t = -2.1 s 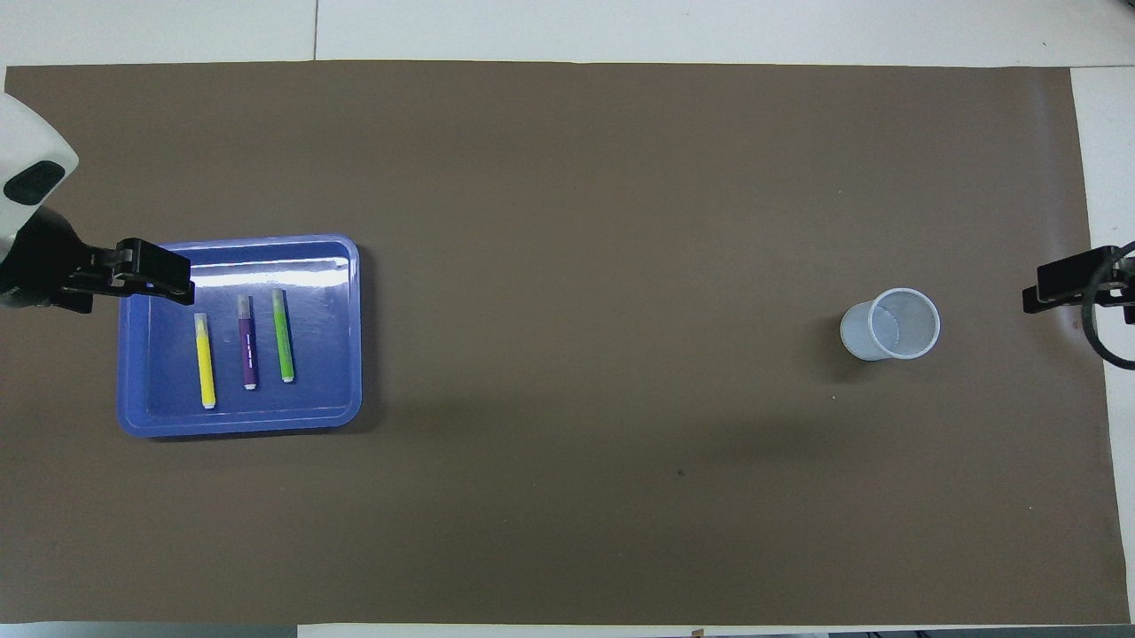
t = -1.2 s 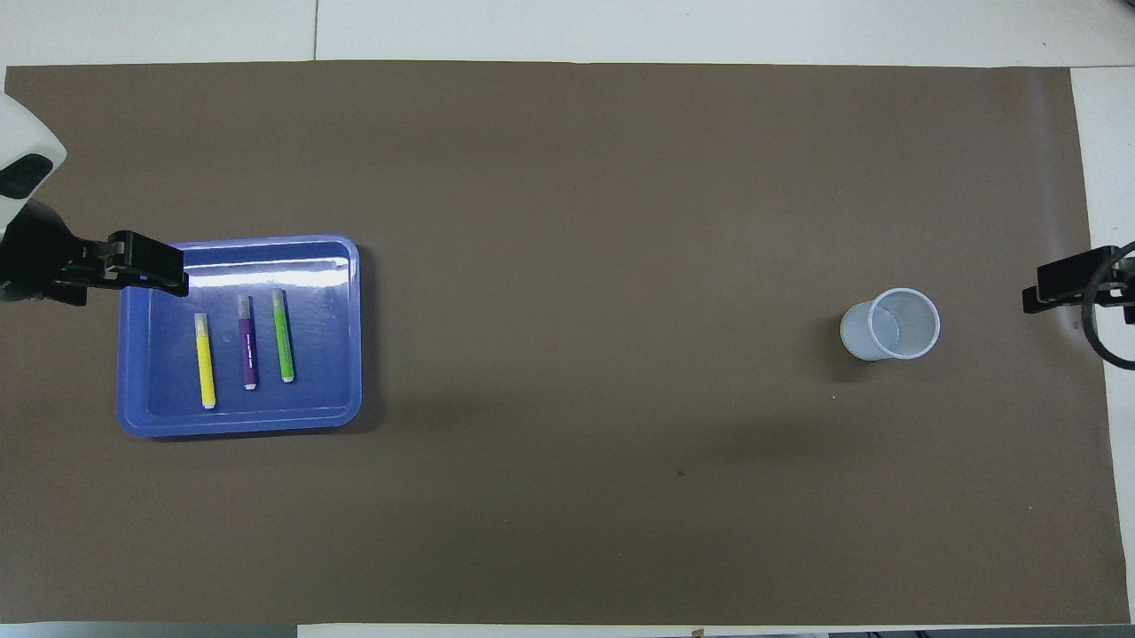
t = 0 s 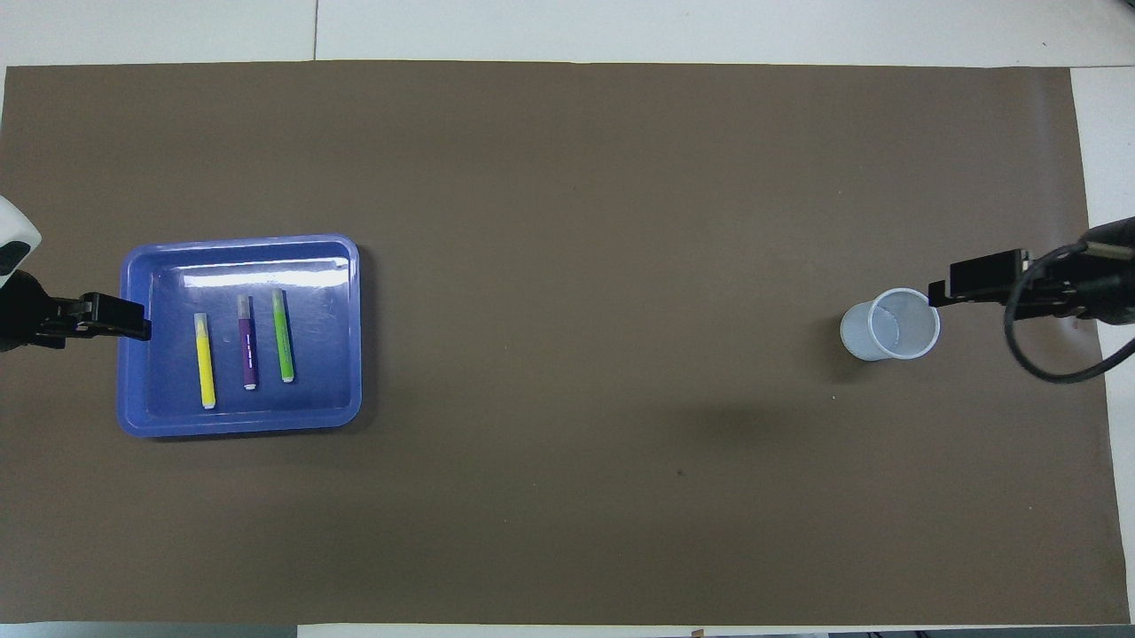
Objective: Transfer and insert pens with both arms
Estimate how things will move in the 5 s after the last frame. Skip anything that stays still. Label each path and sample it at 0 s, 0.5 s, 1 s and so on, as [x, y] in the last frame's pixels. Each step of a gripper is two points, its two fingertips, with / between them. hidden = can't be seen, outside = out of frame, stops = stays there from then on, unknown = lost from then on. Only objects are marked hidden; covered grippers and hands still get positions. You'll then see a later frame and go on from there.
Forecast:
yellow pen: [204, 360] [204, 360] [204, 360] [201, 360] [195, 359] [216, 344] [298, 317] [393, 303] [464, 287] [514, 294] [543, 304]
robot's left gripper: [152, 335]/[77, 343] [194, 348]/[134, 354] [210, 346]/[164, 349] [211, 347]/[183, 349] [202, 346]/[191, 347] [188, 326]/[177, 328] [265, 287]/[254, 295] [382, 289]/[377, 302] [471, 282]/[471, 296] [502, 291]/[503, 305] [533, 302]/[535, 316]
robot's right gripper: [936, 339]/[870, 327] [836, 348]/[802, 312] [740, 306]/[713, 264] [713, 311]/[685, 269] [670, 297]/[636, 259] [663, 313]/[622, 288] [705, 297]/[668, 268] [702, 319]/[660, 292] [622, 331]/[569, 303] [613, 315]/[562, 287] [597, 301]/[551, 275]

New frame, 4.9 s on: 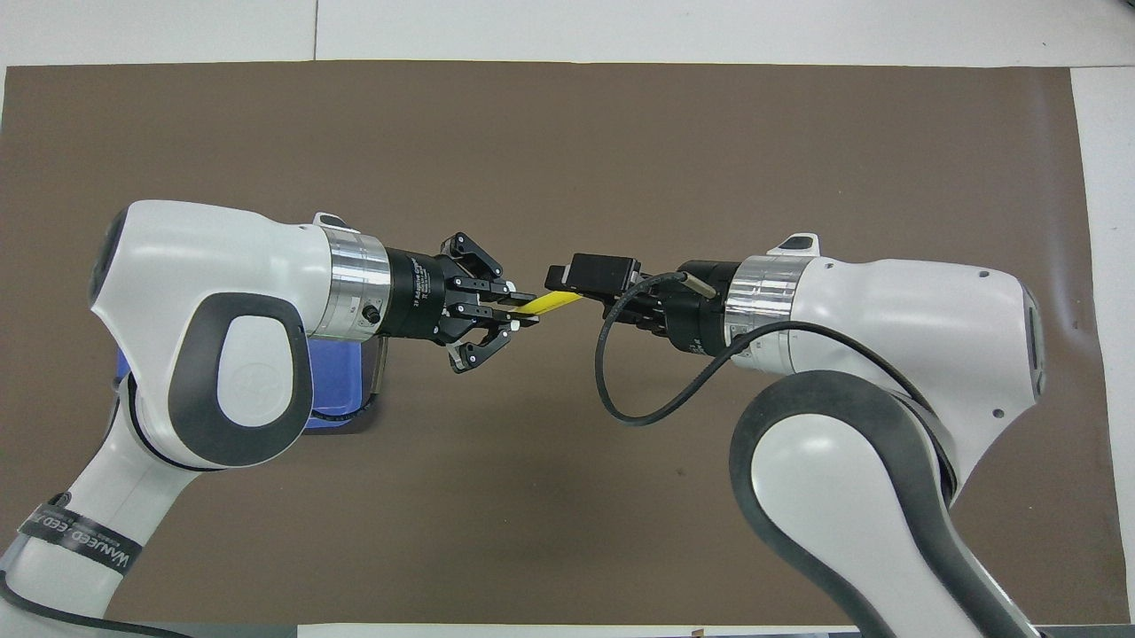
yellow pen: [543, 303] [544, 307] [542, 304] [541, 303] [661, 325] [857, 307] [910, 311] [907, 314] [894, 317] stops
robot's left gripper: [533, 303]/[535, 317] [533, 301]/[535, 315] [530, 297]/[532, 312] [532, 290]/[535, 318] [506, 257]/[508, 340] [417, 270]/[387, 342] [282, 294]/[223, 329] [237, 300]/[172, 304] [252, 311]/[198, 308] [254, 317]/[206, 315] [248, 322]/[222, 321]
robot's right gripper: [601, 303]/[550, 274] [588, 299]/[551, 279] [580, 291]/[566, 283] [580, 290]/[569, 284] [688, 304]/[675, 303] [887, 285]/[873, 290] [946, 280]/[933, 286] [923, 285]/[910, 291] [933, 289]/[890, 309] [901, 283]/[850, 299] [772, 294]/[720, 278]

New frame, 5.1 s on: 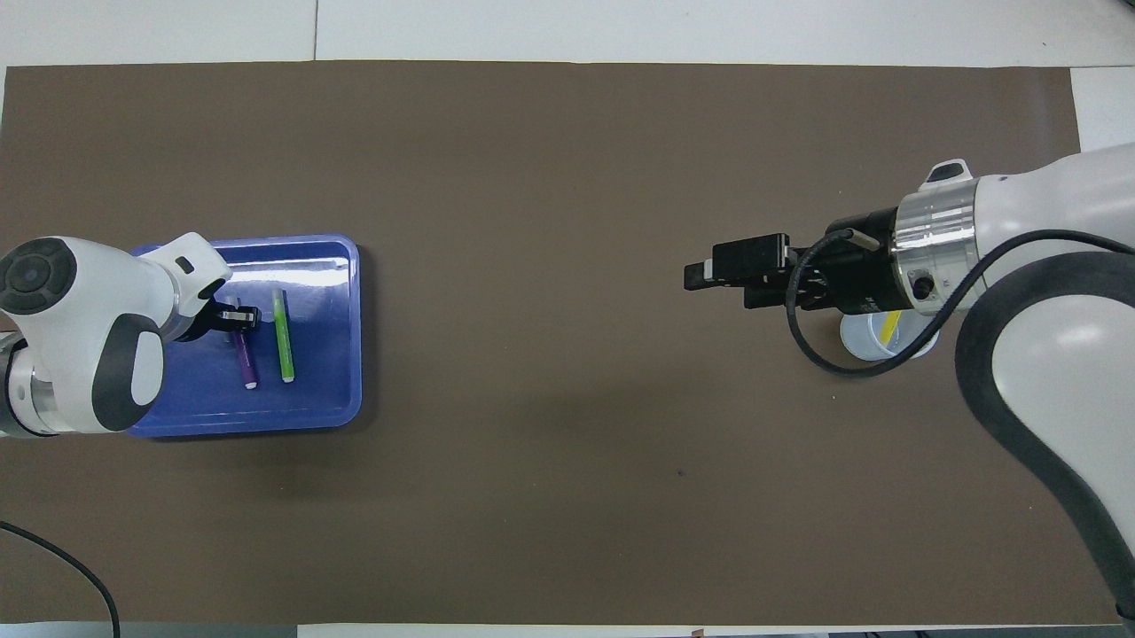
purple pen: [243, 342] [232, 344] [212, 334] [310, 308] [429, 290] [491, 282] [524, 278] [544, 285] [541, 282] [591, 292] [722, 307]
robot's left gripper: [247, 322]/[224, 321] [238, 322]/[226, 322] [219, 309]/[206, 310] [302, 279]/[292, 289] [415, 276]/[411, 291] [482, 272]/[481, 287] [515, 276]/[515, 291] [532, 277]/[531, 293] [530, 272]/[530, 288] [530, 268]/[530, 293] [496, 232]/[486, 312]
robot's right gripper: [745, 297]/[691, 278] [704, 298]/[656, 267] [674, 292]/[627, 259] [655, 285]/[612, 244] [651, 284]/[608, 243] [602, 284]/[552, 253] [591, 276]/[548, 258] [585, 276]/[547, 260] [573, 270]/[560, 265] [573, 274]/[562, 270] [739, 296]/[726, 298]

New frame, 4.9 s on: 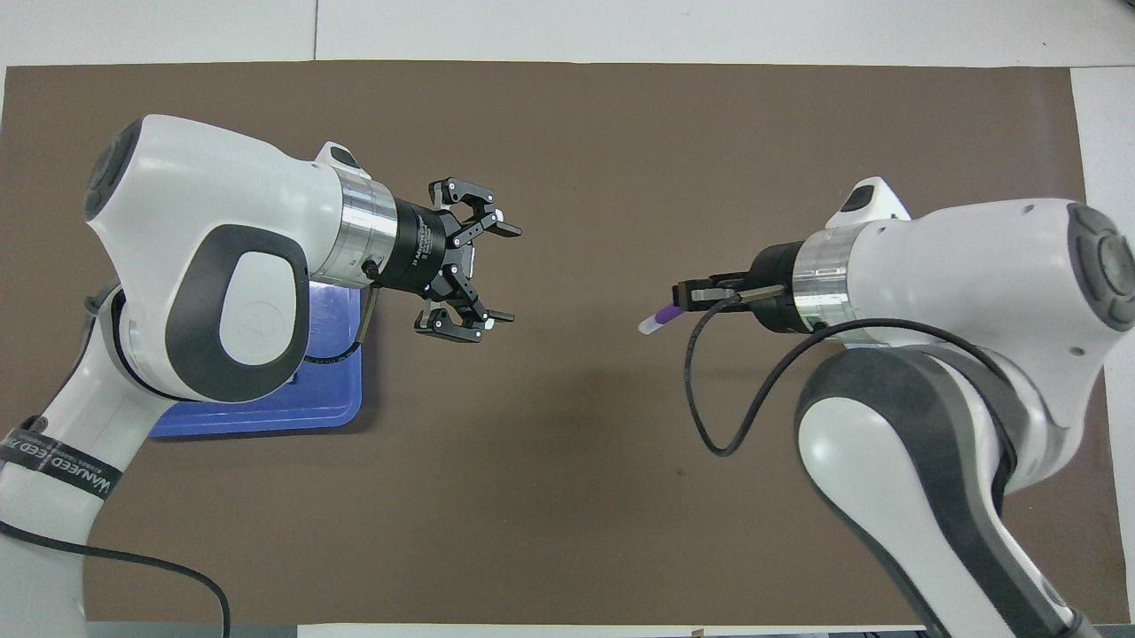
purple pen: [676, 308] [886, 302] [943, 305] [909, 317] [895, 316] stops
green pen: hidden [282, 335] [282, 335] [282, 335] [282, 335] [282, 335] [282, 335] [277, 336] [274, 338] [272, 330] [334, 316]
robot's left gripper: [512, 235]/[507, 309] [421, 260]/[392, 330] [336, 305]/[278, 341] [312, 313]/[247, 321] [321, 319]/[258, 319] [306, 316]/[244, 314] [301, 314]/[256, 312] [284, 311]/[272, 310] [282, 313]/[270, 312] [267, 303]/[255, 304] [333, 288]/[325, 299]
robot's right gripper: [685, 294]/[672, 295] [903, 283]/[890, 289] [945, 287]/[933, 294] [914, 302]/[902, 308] [924, 290]/[873, 317] [892, 280]/[829, 306] [813, 296]/[758, 285] [762, 306]/[709, 282] [742, 309]/[687, 286] [734, 310]/[681, 281] [728, 308]/[675, 278]

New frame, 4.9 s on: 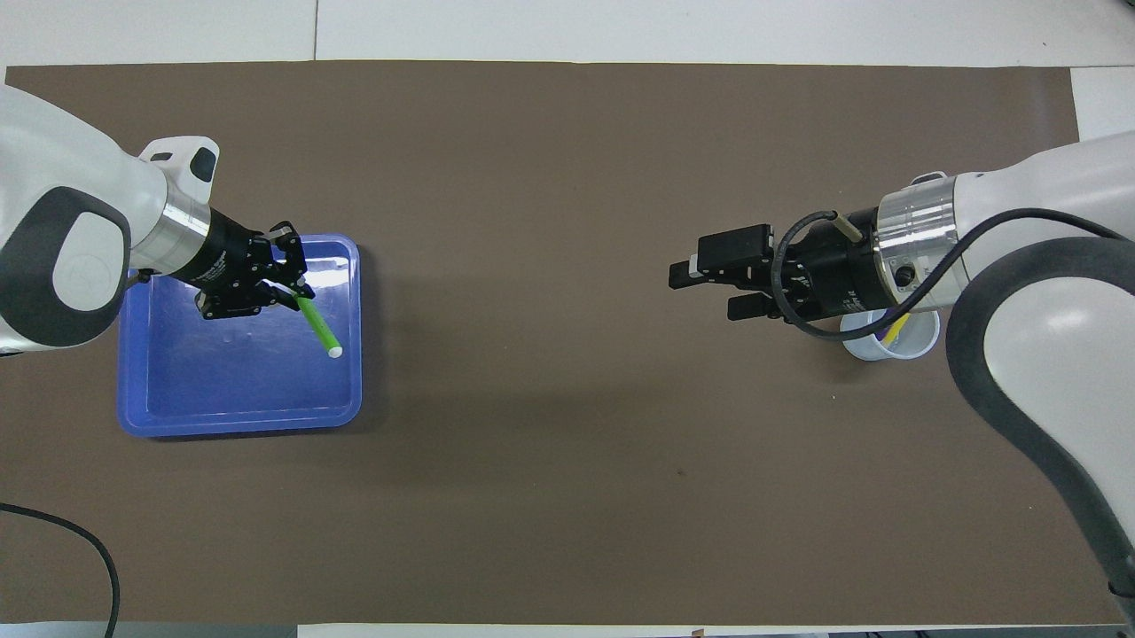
green pen: [312, 317] [412, 311] [513, 305] [573, 301] [569, 301] [567, 301] [566, 300] [566, 299] [610, 305] [752, 318] [883, 289]
robot's left gripper: [306, 291]/[296, 300] [412, 285]/[408, 300] [508, 291]/[508, 306] [557, 298]/[558, 313] [553, 293]/[554, 308] [553, 293]/[554, 308] [551, 292]/[552, 307] [550, 286]/[552, 313] [518, 249]/[515, 331] [426, 258]/[398, 332] [353, 269]/[299, 325]
robot's right gripper: [728, 308]/[675, 278] [720, 302]/[667, 272] [663, 292]/[606, 264] [613, 301]/[557, 282] [603, 296]/[569, 286] [606, 288]/[574, 278] [598, 285]/[584, 281] [598, 285]/[586, 281] [638, 290]/[627, 287] [784, 298]/[771, 300] [906, 266]/[893, 272]

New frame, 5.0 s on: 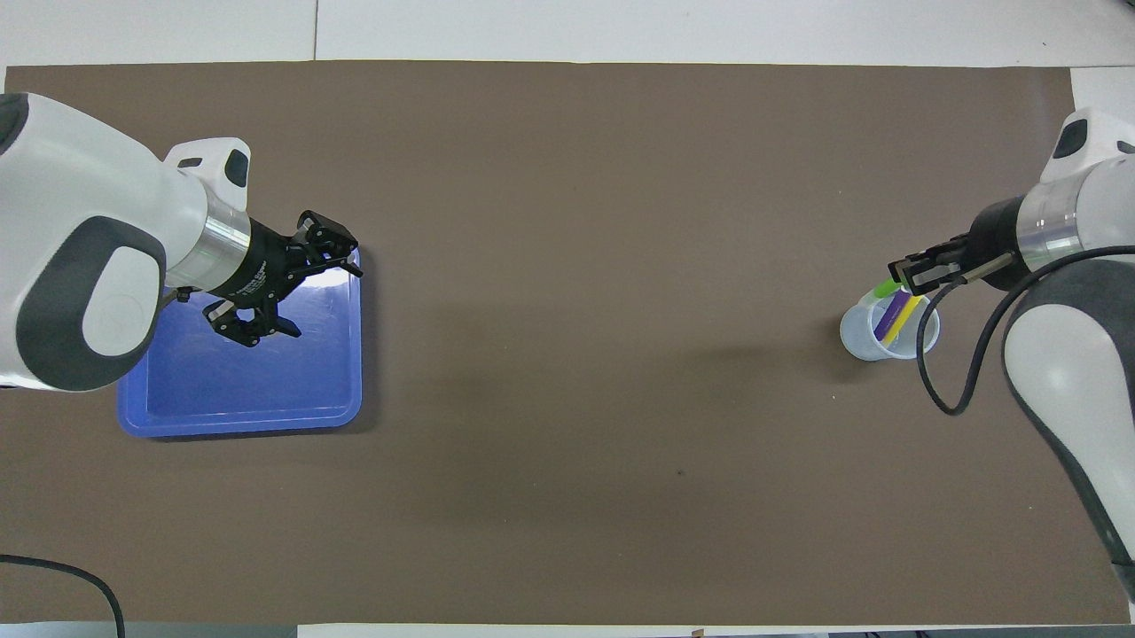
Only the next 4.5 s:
green pen: [890, 287] [895, 290] [900, 299] [895, 305] [888, 310] stops
robot's left gripper: [349, 270]/[293, 325] [285, 302]/[205, 330] [227, 335]/[133, 344] [208, 299]/[110, 309] [208, 302]/[110, 303] stops
robot's right gripper: [909, 265]/[896, 270] [909, 269]/[898, 275] [920, 284]/[909, 290] [955, 273]/[906, 297] [1066, 270]/[991, 304] outside/[1070, 330] outside/[1069, 320] stops

